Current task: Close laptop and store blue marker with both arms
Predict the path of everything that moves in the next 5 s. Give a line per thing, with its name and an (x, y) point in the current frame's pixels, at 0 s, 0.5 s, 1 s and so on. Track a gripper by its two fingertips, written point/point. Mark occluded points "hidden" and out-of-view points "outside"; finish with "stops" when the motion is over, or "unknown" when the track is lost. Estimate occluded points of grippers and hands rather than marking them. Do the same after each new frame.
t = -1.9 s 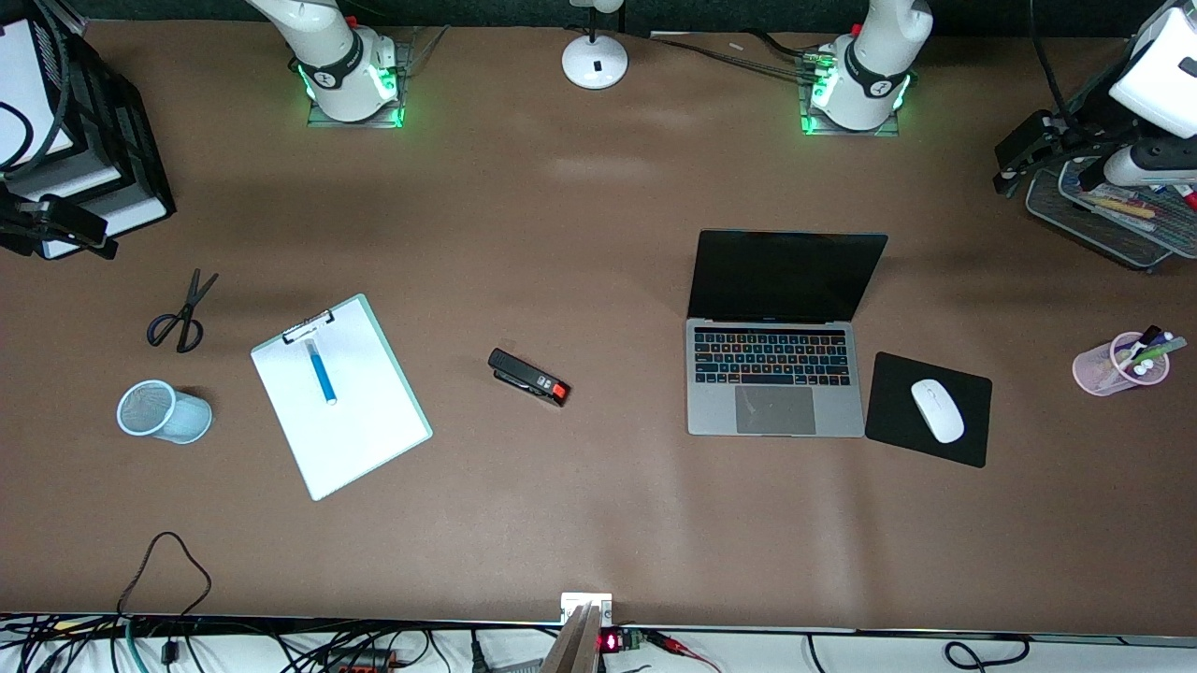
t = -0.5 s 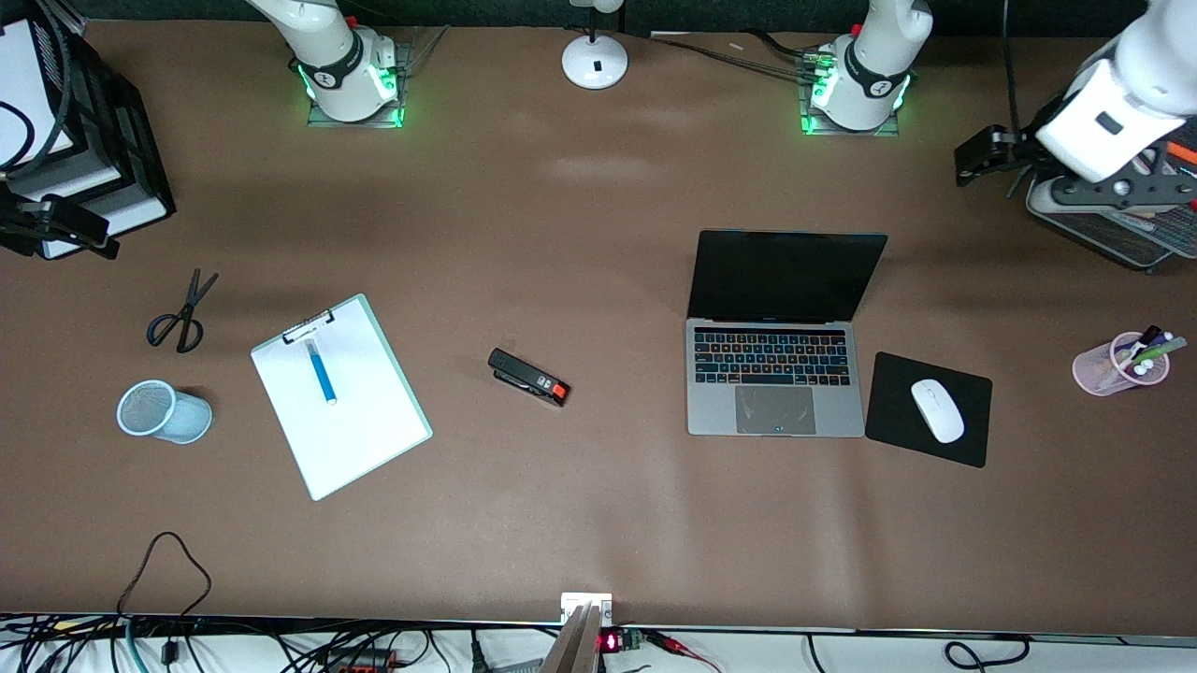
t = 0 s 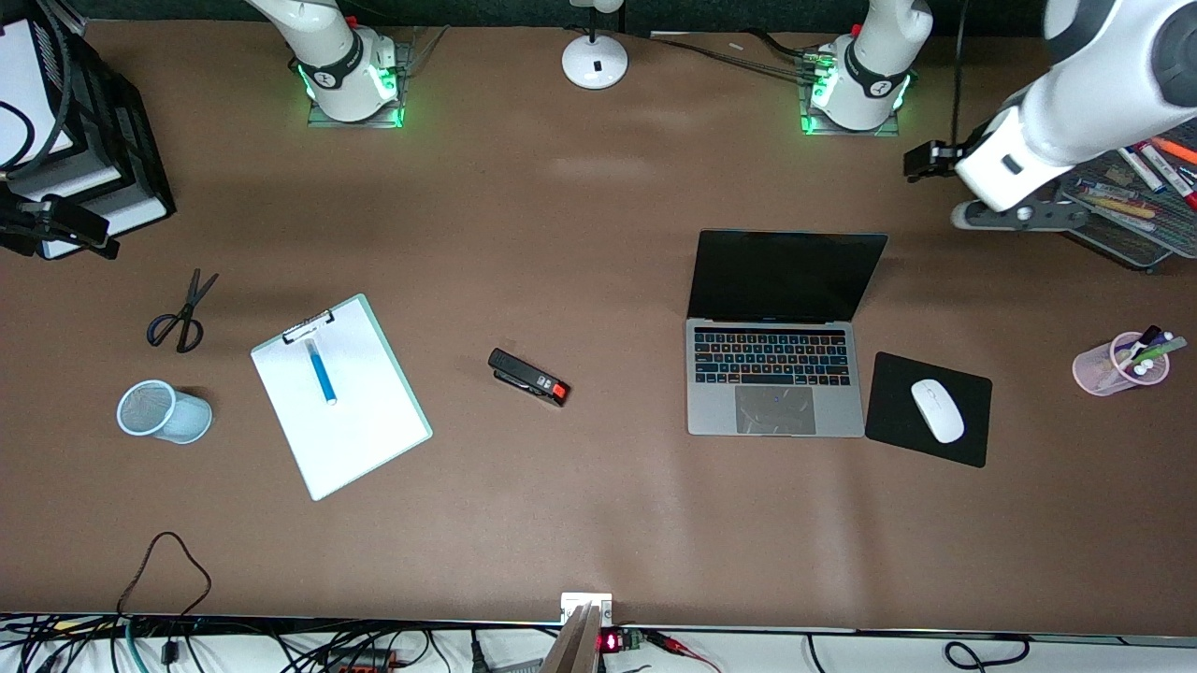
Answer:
silver laptop: (780, 333) (780, 333) (780, 333) (780, 333) (778, 342) (776, 368) (776, 372) stops
robot's left gripper: (909, 177)/(977, 177) (830, 189)/(891, 185) (788, 200)/(844, 193) (774, 223)/(828, 219) (776, 250)/(829, 248) (777, 294)/(830, 295) (761, 344)/(813, 345) (748, 383)/(796, 384) (746, 394)/(793, 395) (778, 394)/(830, 395) (859, 355)/(923, 353)
robot's right gripper: (36, 249)/(111, 252) (36, 249)/(111, 252) (40, 254)/(115, 256) (78, 296)/(145, 297) (111, 324)/(174, 326) (193, 359)/(252, 356) (238, 391)/(291, 376) (266, 403)/(316, 386) (284, 407)/(331, 390) (294, 411)/(331, 396) (303, 409)/(330, 398)

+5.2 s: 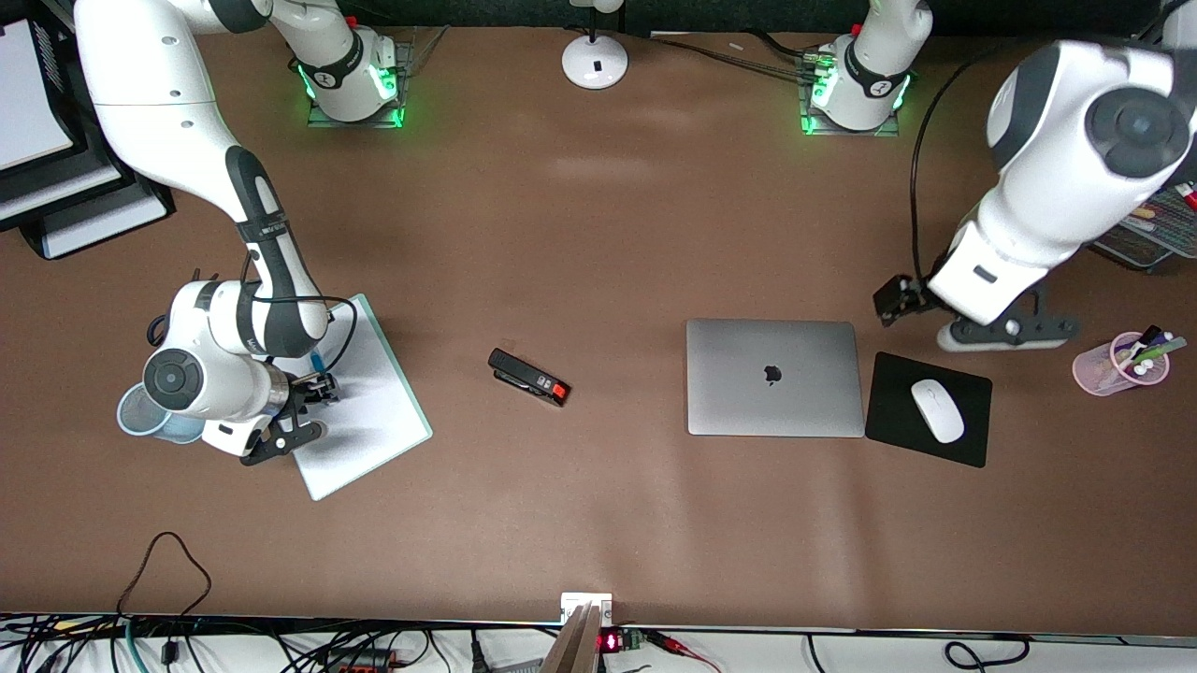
blue marker: (320, 370) (320, 370) (320, 370) (320, 370) (319, 371) (308, 376) (267, 391) (184, 396) (159, 391) (135, 386) (121, 378)
robot's left gripper: (885, 323)/(953, 319) (935, 278)/(1010, 269) (950, 248)/(1028, 238) (953, 240)/(1032, 229) (959, 239)/(1040, 230) (1001, 225)/(1085, 221) (988, 216)/(1070, 214) stops
robot's right gripper: (304, 409)/(332, 397) (307, 408)/(335, 396) (314, 406)/(338, 396) (321, 403)/(333, 398) (325, 403)/(333, 399) (317, 414)/(326, 410) (270, 430)/(280, 426) (195, 430)/(205, 423) (143, 433)/(152, 424) (124, 410)/(131, 400) (119, 380)/(125, 370)

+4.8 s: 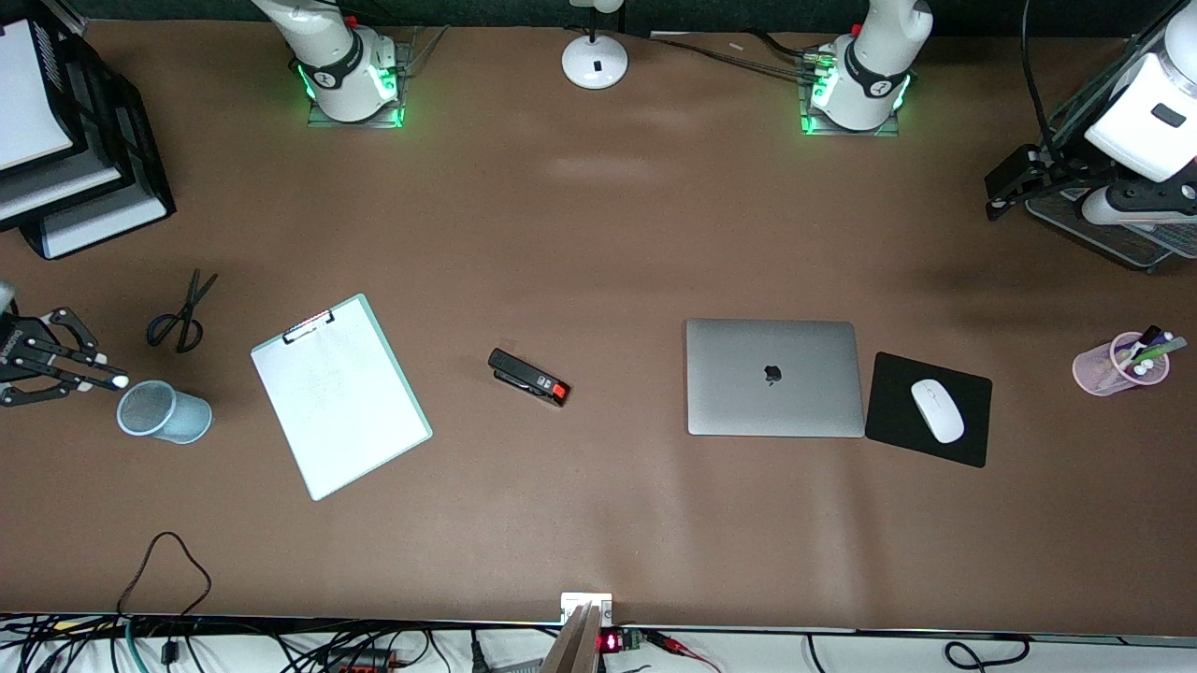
blue marker: (120, 383) (123, 374) (126, 379) (128, 395) (159, 400) stops
robot's left gripper: (990, 216)/(1072, 214) (993, 214)/(1076, 212) (996, 215)/(1078, 212) (997, 218)/(1079, 216) (993, 221)/(1075, 219) (986, 223)/(1066, 222) (980, 227)/(1061, 226) (980, 227)/(1061, 226) (969, 237)/(1046, 237) (968, 246)/(1046, 246) (979, 245)/(1059, 244)
robot's right gripper: (121, 387)/(127, 377) (122, 376)/(127, 366) (127, 378)/(131, 367) (130, 391)/(133, 381) (163, 395)/(167, 385) (165, 396)/(166, 394) (149, 401)/(151, 395) (108, 411)/(128, 361) (41, 376)/(67, 314) (50, 363)/(80, 301) (107, 350)/(149, 294)

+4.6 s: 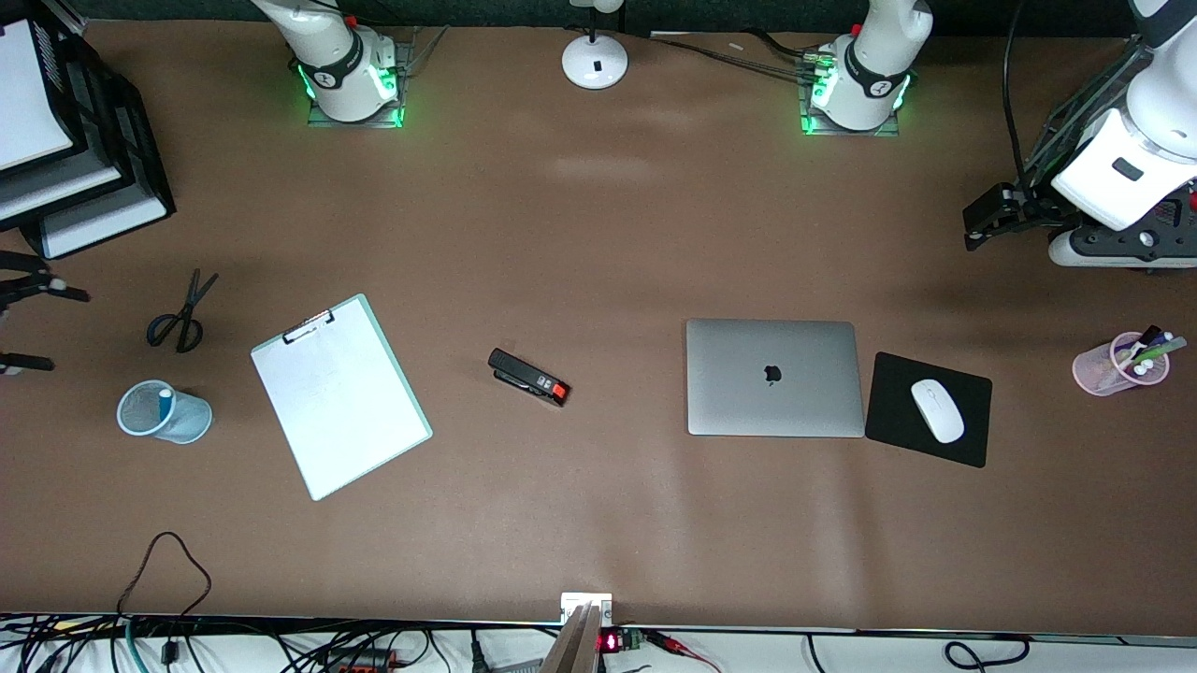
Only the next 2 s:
robot's left gripper: (969, 246)/(1047, 246) (983, 243)/(1063, 242) (1003, 221)/(1085, 219) stops
robot's right gripper: (59, 362)/(92, 300) (105, 347)/(150, 293) (109, 298)/(163, 263) (88, 251)/(159, 246) (10, 232)/(87, 241)

